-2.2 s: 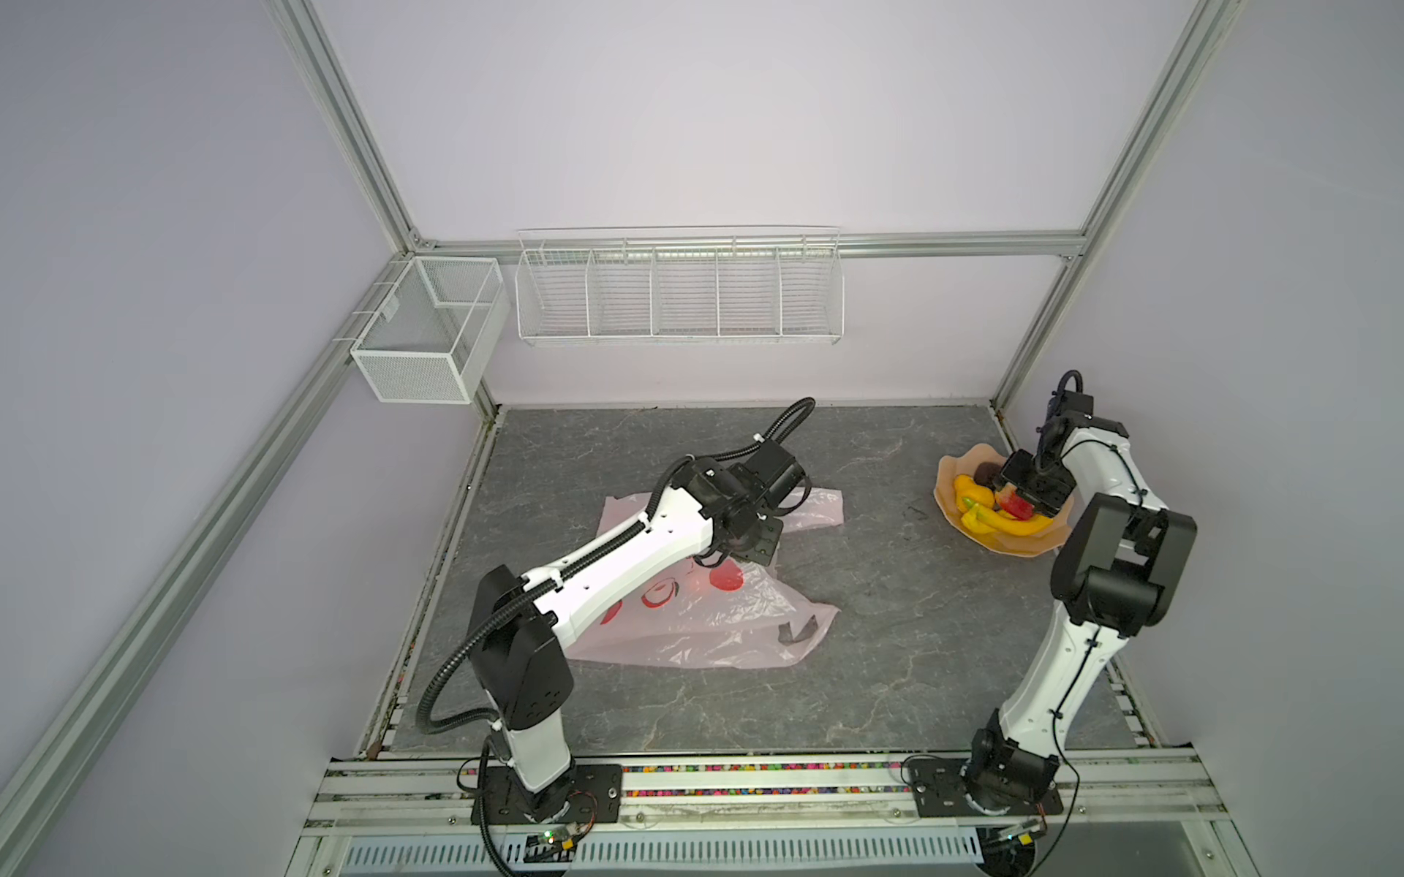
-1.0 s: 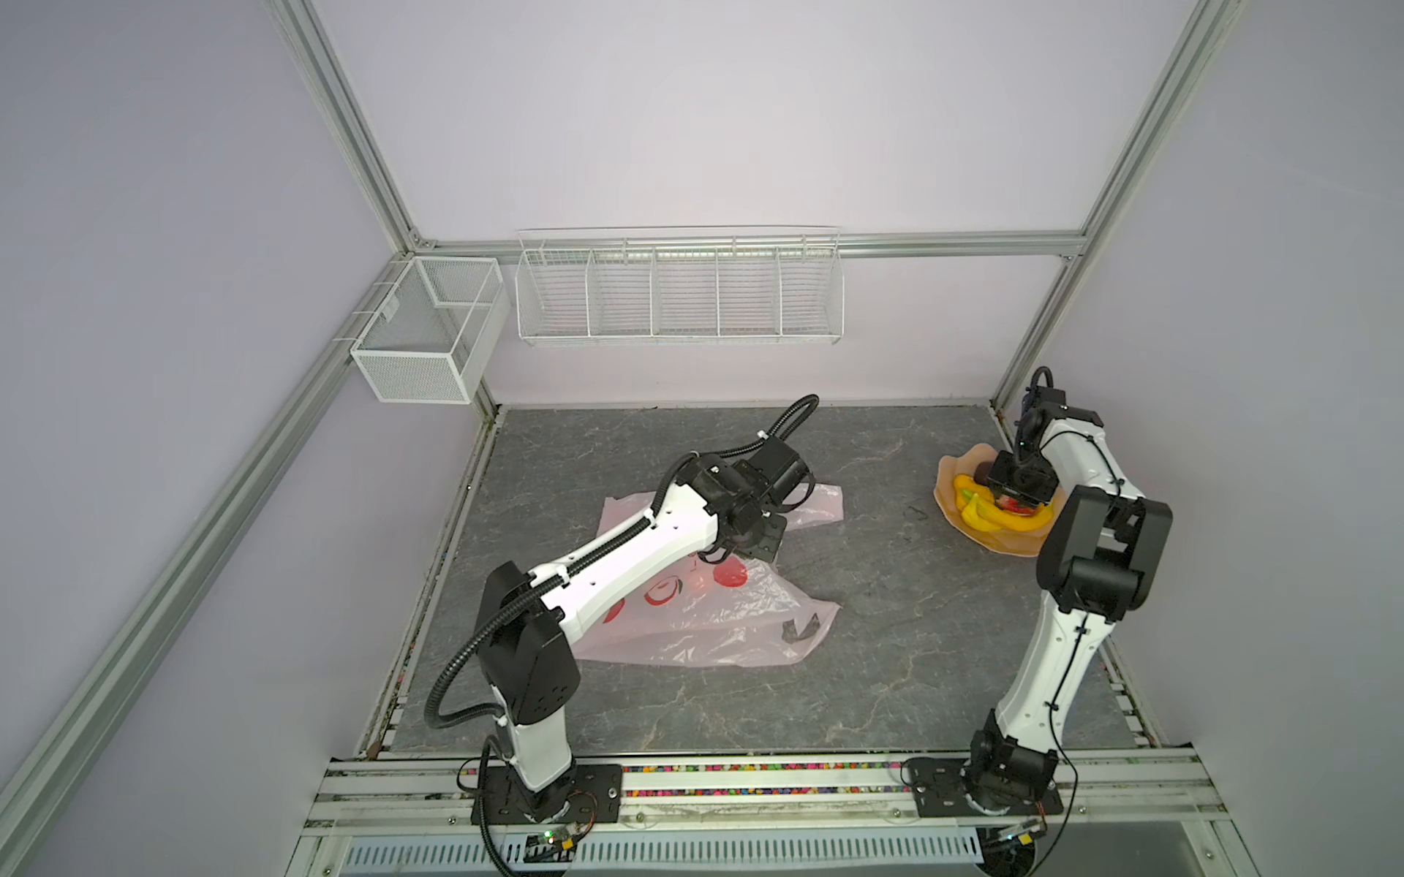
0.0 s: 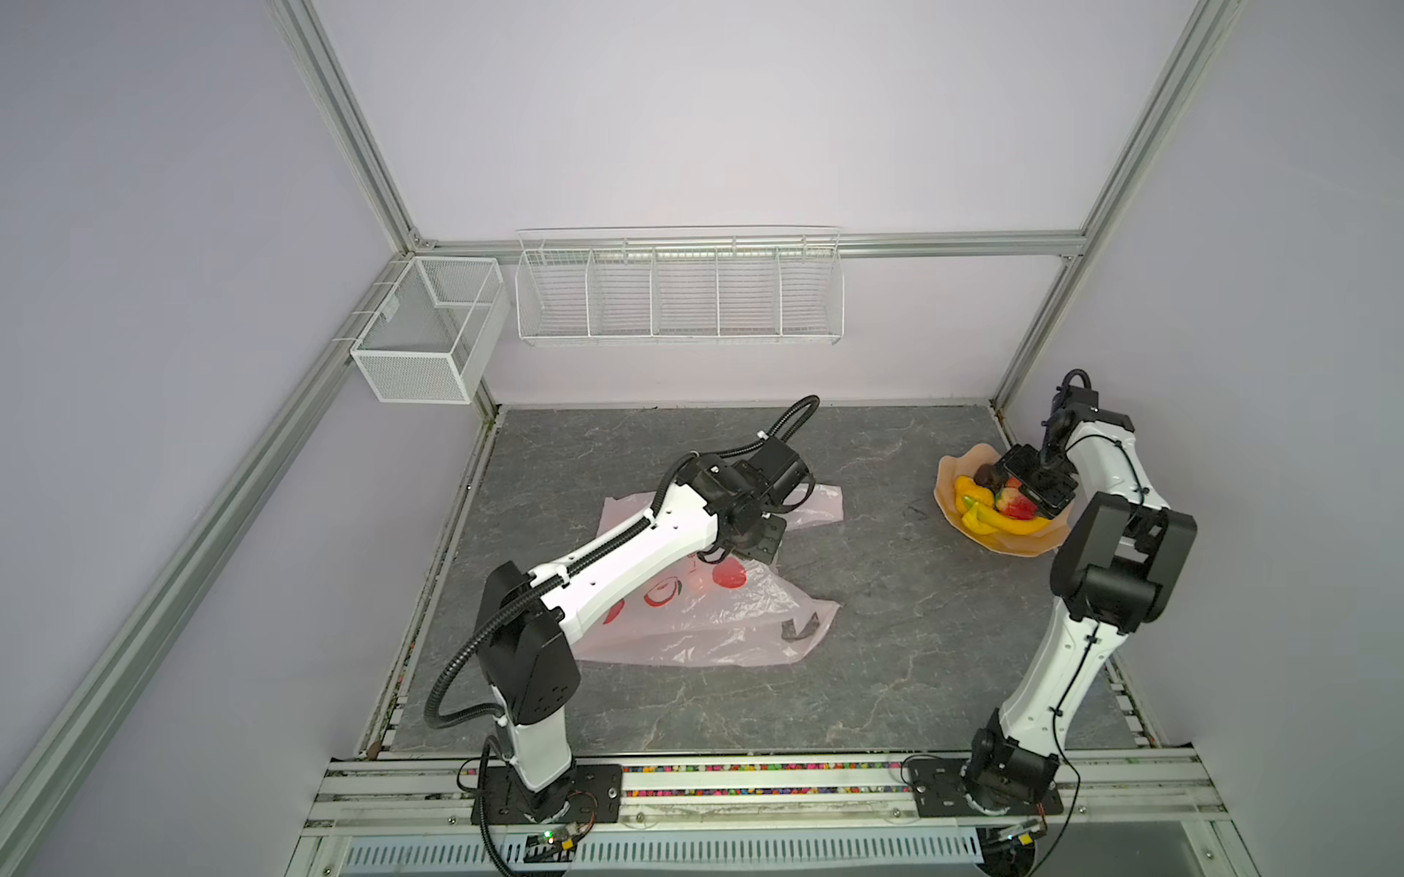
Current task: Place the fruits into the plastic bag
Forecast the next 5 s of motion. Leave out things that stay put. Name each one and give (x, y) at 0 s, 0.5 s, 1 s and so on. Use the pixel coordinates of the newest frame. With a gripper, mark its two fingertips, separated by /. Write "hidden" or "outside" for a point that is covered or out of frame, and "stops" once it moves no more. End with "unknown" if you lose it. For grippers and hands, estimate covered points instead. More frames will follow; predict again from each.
red strawberry: (1016, 502) (1011, 502) (1009, 502) (1009, 496) (984, 511) (959, 526) (935, 542) (869, 548) (807, 555) hidden hidden
robot's right gripper: (998, 482)/(1033, 512) (992, 481)/(1024, 514) (992, 491)/(1018, 517) (1003, 489)/(1022, 507) (1000, 476)/(1016, 495) (957, 507)/(967, 526) (923, 527)/(930, 545) (857, 533)/(863, 550) (780, 544)/(788, 559) (716, 558)/(725, 573) (695, 563)/(715, 589)

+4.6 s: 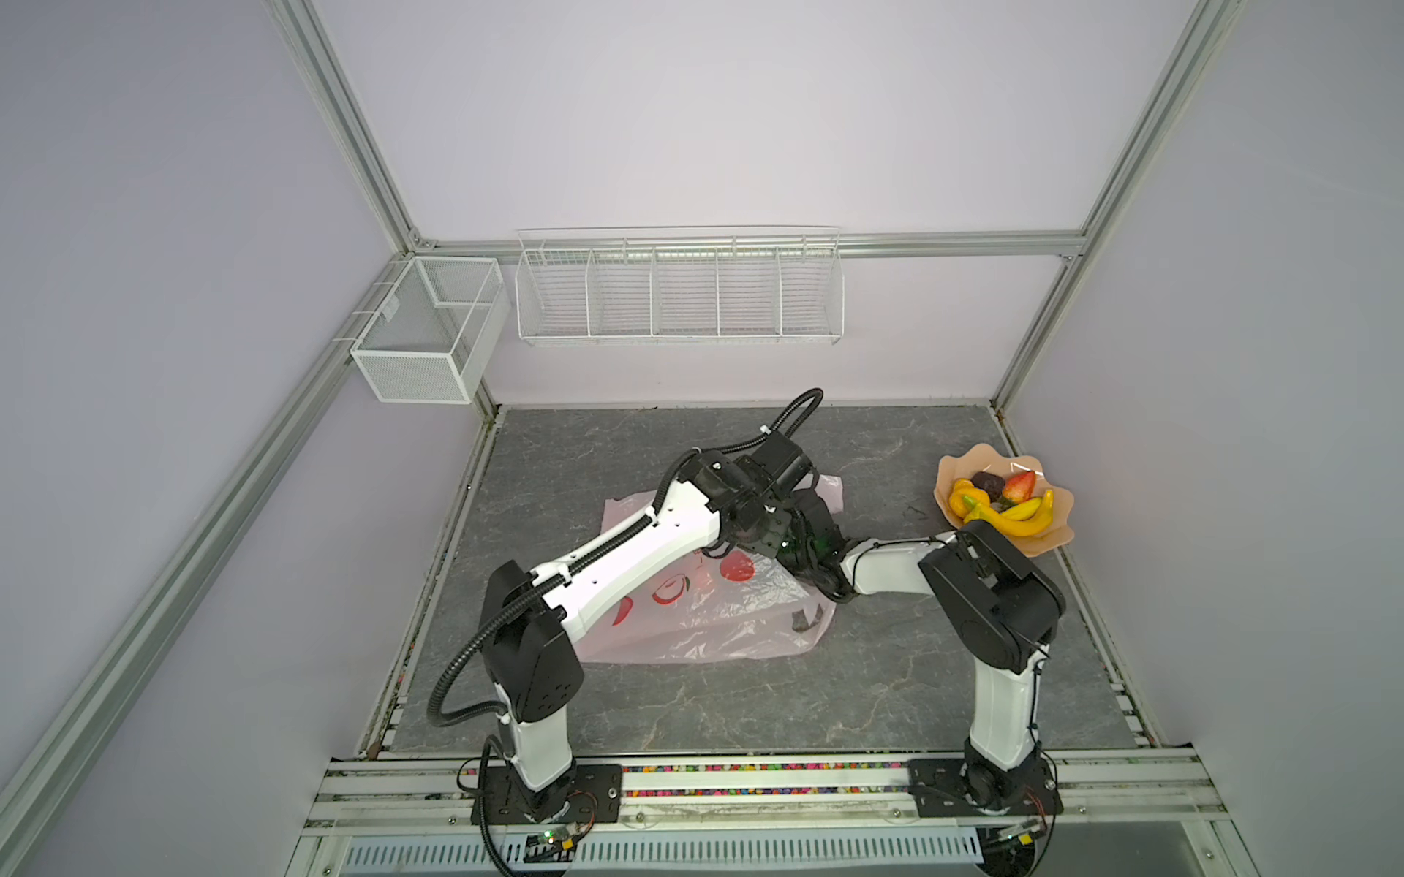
robot's right gripper: (709, 557)/(719, 572) (694, 563)/(717, 592) (701, 561)/(725, 591) (732, 571)/(762, 600) (780, 565)/(813, 594) (817, 548)/(855, 577) (844, 503)/(880, 533) (942, 506)/(982, 542) (995, 483)/(1041, 523) (987, 473)/(1026, 503) (971, 475)/(1009, 500)

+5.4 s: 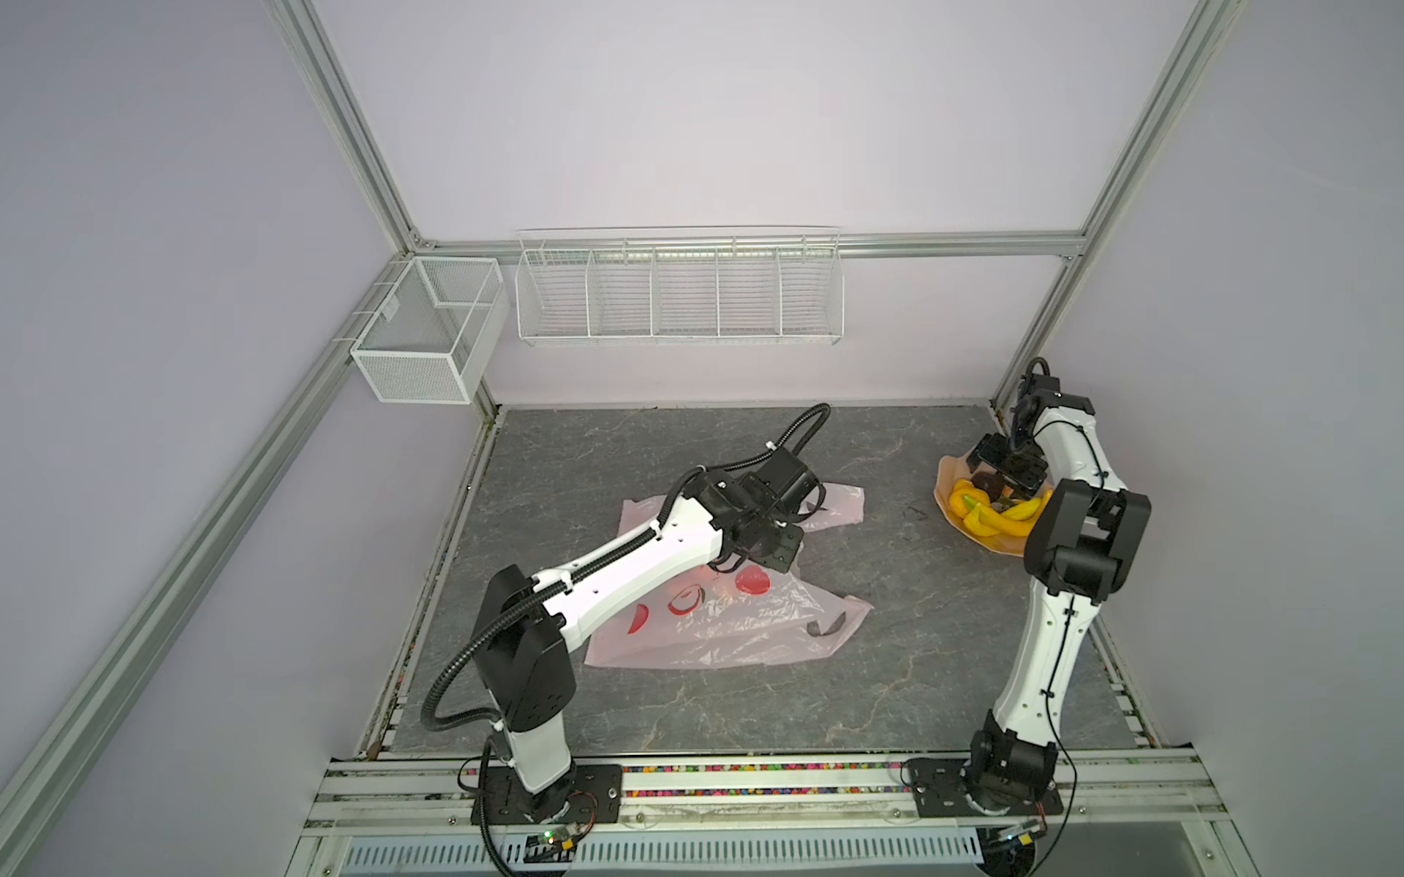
dark purple fruit: (987, 482) (985, 482) (989, 472) (994, 458) (989, 476) (963, 495) (911, 515) (875, 528) hidden hidden hidden
robot's right gripper: (974, 471)/(1011, 495) (968, 476)/(1001, 496) (973, 481)/(996, 495) (989, 449)/(1012, 464) (989, 469)/(1009, 488) (960, 492)/(970, 516) (925, 505)/(932, 528) (845, 520)/(854, 542) (791, 545)/(801, 565) (748, 569)/(760, 589) (719, 570)/(737, 597)

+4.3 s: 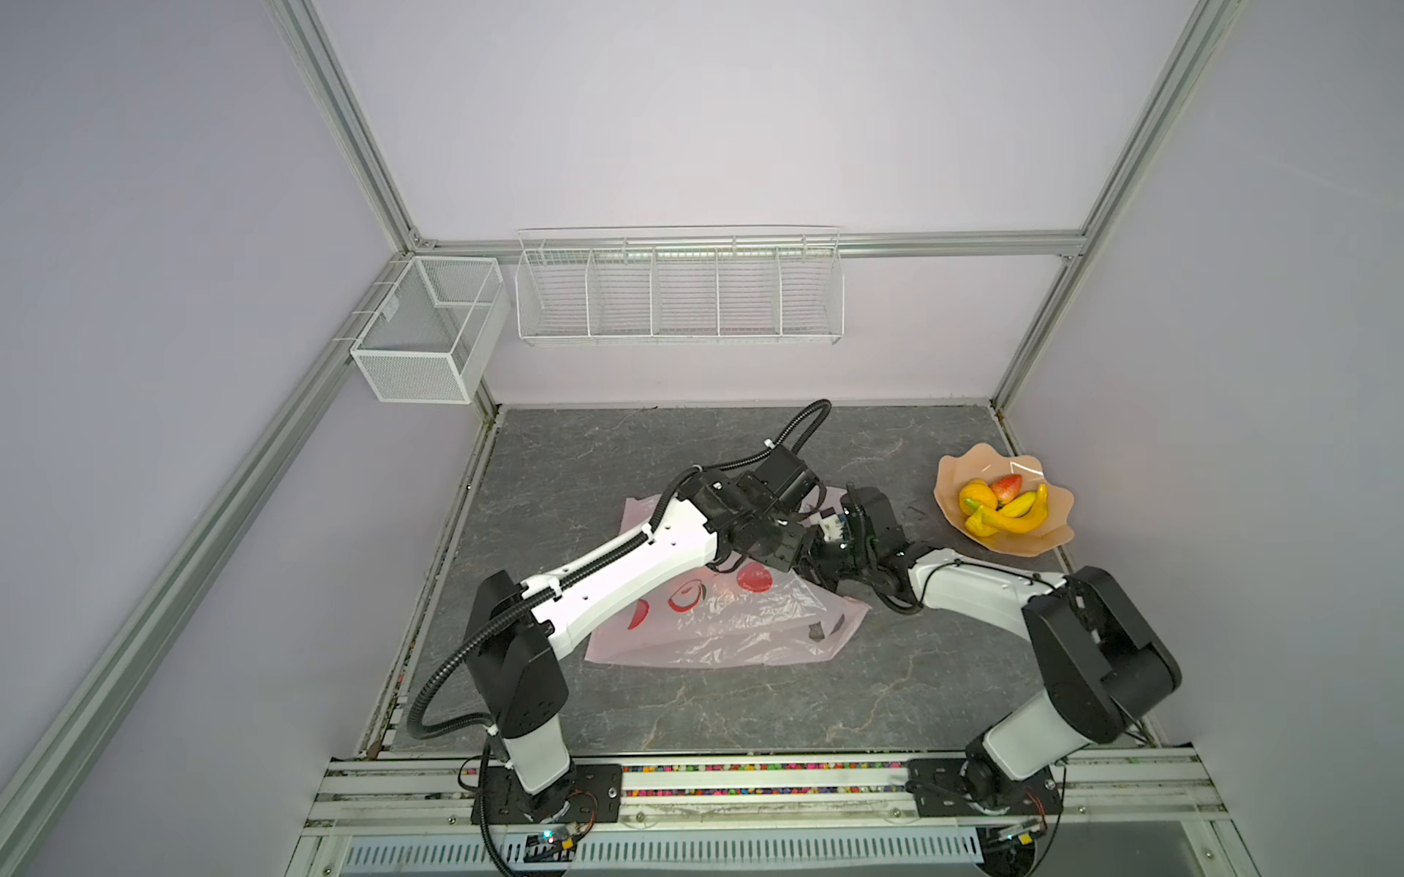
robot's right gripper: (763, 557)/(774, 577) (730, 577)/(743, 597) (718, 569)/(745, 607) (741, 562)/(769, 601) (777, 562)/(807, 601) (824, 556)/(853, 596) (865, 544)/(898, 585) (961, 516)/(1000, 561) (1008, 495)/(1047, 530) (1013, 479)/(1047, 507) (995, 472)/(1024, 496)

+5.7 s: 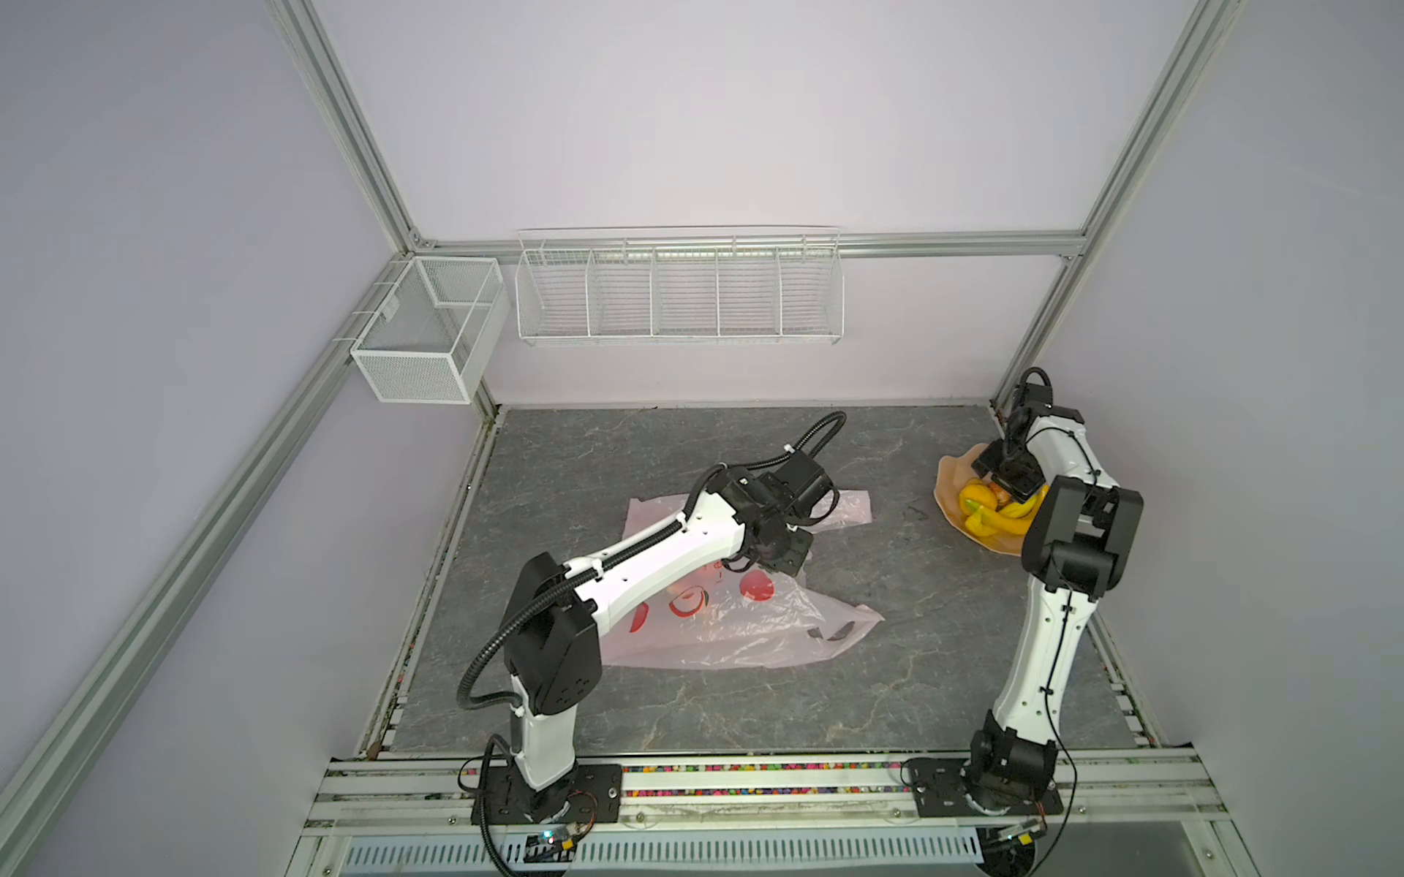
red-orange strawberry: (1000, 491) (997, 489) (997, 479) (985, 485) (953, 520) (926, 551) (897, 567) (846, 571) (818, 570) hidden hidden
robot's right gripper: (984, 476)/(1013, 498) (986, 484)/(1003, 496) (1002, 455)/(1020, 469) (976, 475)/(989, 493) (946, 503)/(954, 522) (918, 544)/(922, 564) (889, 549)/(893, 568) (831, 561)/(837, 578) (761, 574)/(769, 590) (725, 588)/(738, 608) (728, 585)/(753, 618)

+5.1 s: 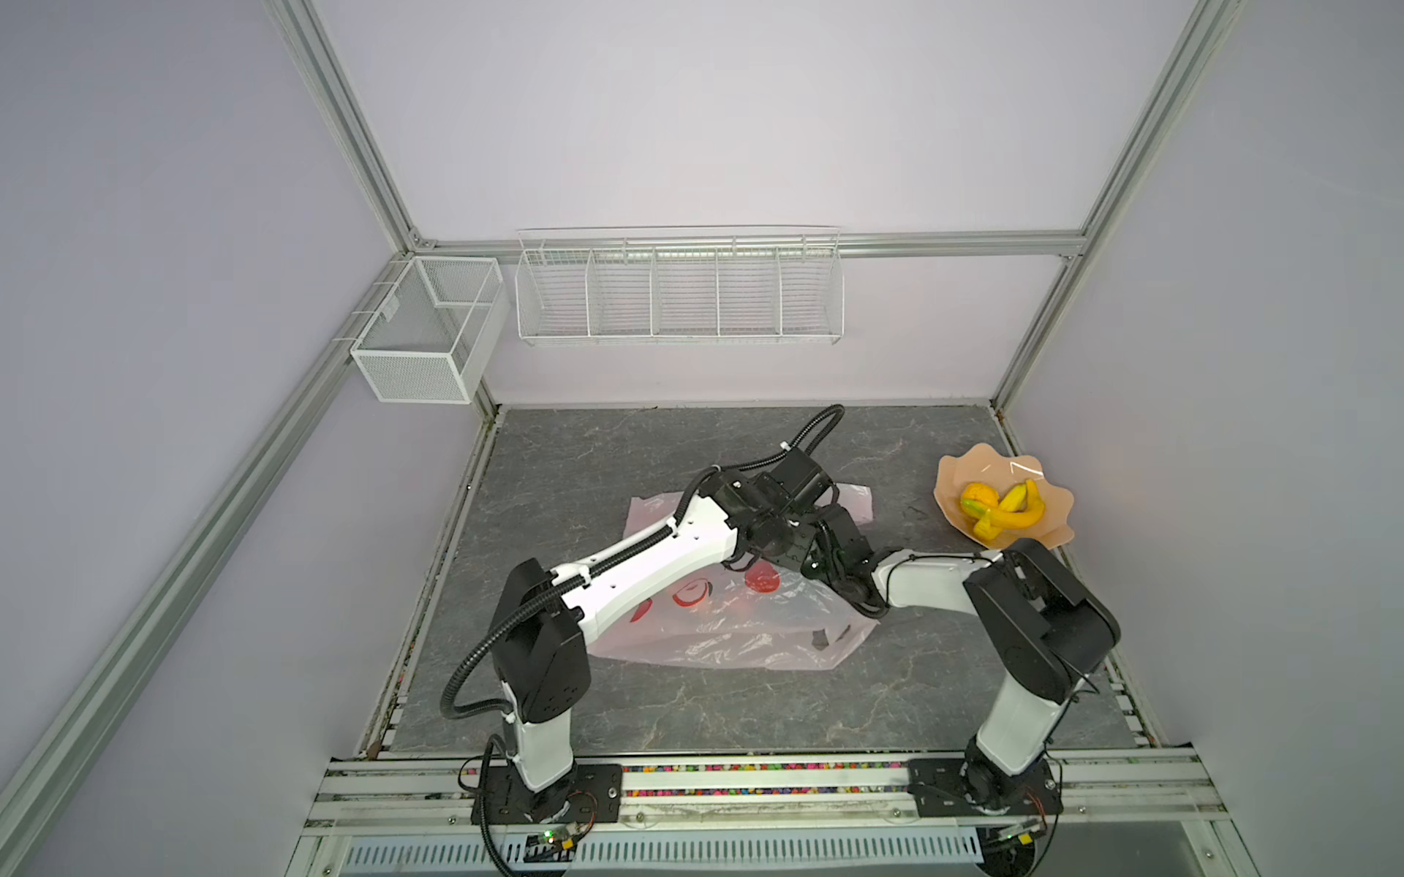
robot's right gripper: (733, 582)/(759, 615) (773, 577)/(799, 612) (831, 562)/(859, 601) (881, 553)/(907, 593) (925, 539)/(953, 581) (976, 521)/(1008, 570) (1016, 511)/(1039, 550) (1024, 497)/(1040, 529) (1012, 493)/(1024, 522) (1004, 498)/(1014, 525) (1000, 505)/(1010, 532)

